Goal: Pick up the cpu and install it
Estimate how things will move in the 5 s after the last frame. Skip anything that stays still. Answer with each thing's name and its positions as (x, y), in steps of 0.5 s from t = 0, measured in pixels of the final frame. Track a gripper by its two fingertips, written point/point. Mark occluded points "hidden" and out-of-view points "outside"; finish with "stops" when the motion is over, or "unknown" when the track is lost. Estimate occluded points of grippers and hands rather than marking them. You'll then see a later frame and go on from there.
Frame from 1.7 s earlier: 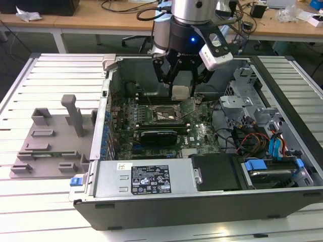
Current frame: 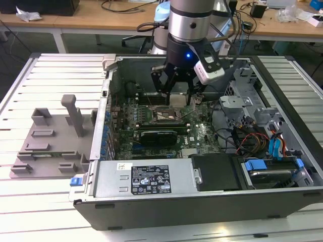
silver square CPU: (178, 100) (177, 100) (177, 100) (176, 100) (176, 100) (175, 100) (174, 99) (174, 98) stops
gripper: (185, 105)/(169, 105) (185, 104)/(168, 104) (184, 104)/(168, 104) (184, 105)/(167, 105) (183, 105)/(167, 104) (182, 104)/(166, 104) (182, 102)/(166, 102) (181, 101)/(165, 101) stops

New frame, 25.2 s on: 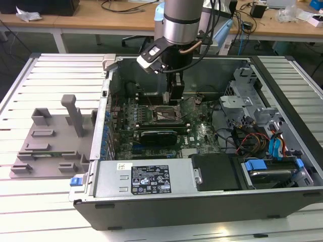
silver square CPU: (171, 97) (170, 98) (170, 98) (170, 99) (169, 100) (169, 101) (168, 102) (167, 102) stops
gripper: (172, 105)/(170, 95) (170, 106)/(168, 95) (170, 106)/(168, 96) (170, 107)/(168, 97) (170, 108)/(168, 97) (169, 108)/(168, 98) (168, 109)/(166, 99) (167, 110)/(165, 100) stops

